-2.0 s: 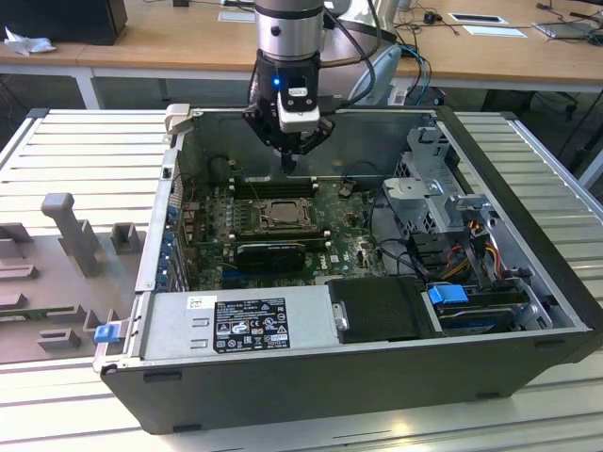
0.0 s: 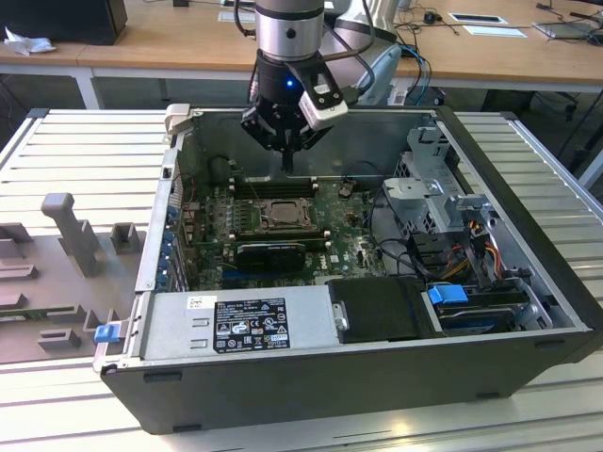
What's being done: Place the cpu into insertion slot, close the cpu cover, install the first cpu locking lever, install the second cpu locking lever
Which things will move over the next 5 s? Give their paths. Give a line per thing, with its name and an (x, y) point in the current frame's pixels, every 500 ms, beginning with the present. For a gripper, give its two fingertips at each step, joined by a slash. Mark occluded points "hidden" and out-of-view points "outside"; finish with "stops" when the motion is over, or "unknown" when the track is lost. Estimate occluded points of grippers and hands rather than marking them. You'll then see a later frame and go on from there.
gripper: (288, 171)/(287, 171) (287, 171)/(287, 171) (287, 171)/(287, 171) (287, 170)/(286, 170) (281, 172)/(281, 172) (279, 175)/(279, 176) (272, 180)/(271, 180) (247, 183)/(247, 183) (239, 185)/(238, 185) (238, 181)/(238, 181) (240, 179)/(239, 179)

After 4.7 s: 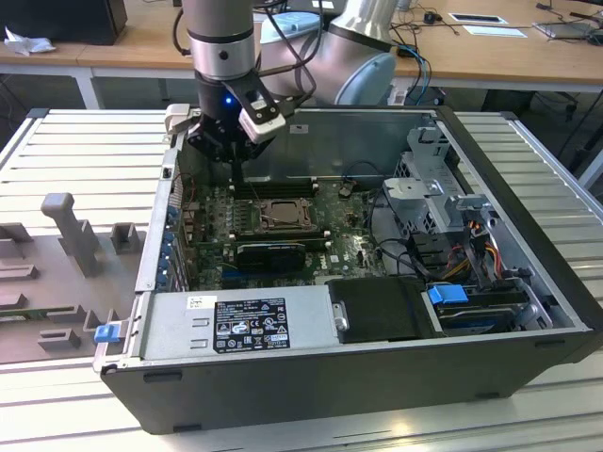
first metal cpu locking lever: (253, 187) (262, 189) (271, 190) (280, 191) (280, 191) (280, 191) (280, 192) (281, 192) stops
gripper: (239, 180)/(238, 180) (247, 178)/(246, 178) (265, 178)/(264, 178) (274, 178)/(273, 178) (276, 183)/(276, 183) (279, 187)/(279, 187) (280, 189)/(280, 189) (282, 188)/(281, 188) (284, 189)/(283, 189) (290, 191)/(290, 191) (292, 193)/(291, 193)

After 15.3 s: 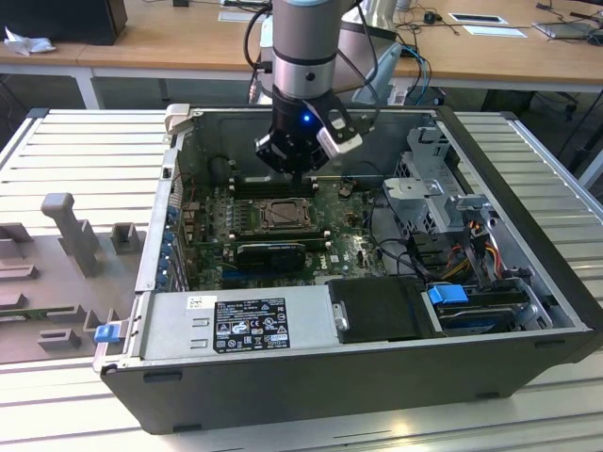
gripper: (296, 190)/(295, 190) (296, 189)/(296, 189) (297, 190)/(296, 190) (297, 193)/(297, 193) (298, 192)/(297, 192) (299, 198)/(298, 198) (299, 204)/(299, 204) (300, 208)/(300, 208) (300, 212)/(300, 212) stops

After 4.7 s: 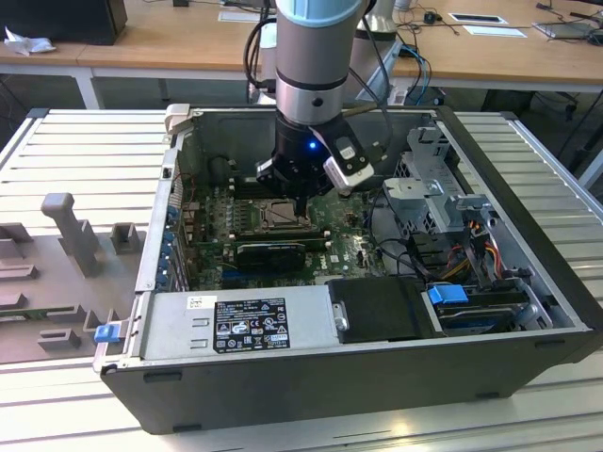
gripper: (300, 214)/(300, 214) (299, 217)/(298, 217) (295, 218)/(295, 218) (295, 218)/(295, 218) (295, 219)/(295, 219) (295, 221)/(295, 222) (290, 221)/(290, 221) (284, 222)/(284, 222) (277, 223)/(277, 223) (270, 224)/(270, 224) (268, 229)/(268, 229)

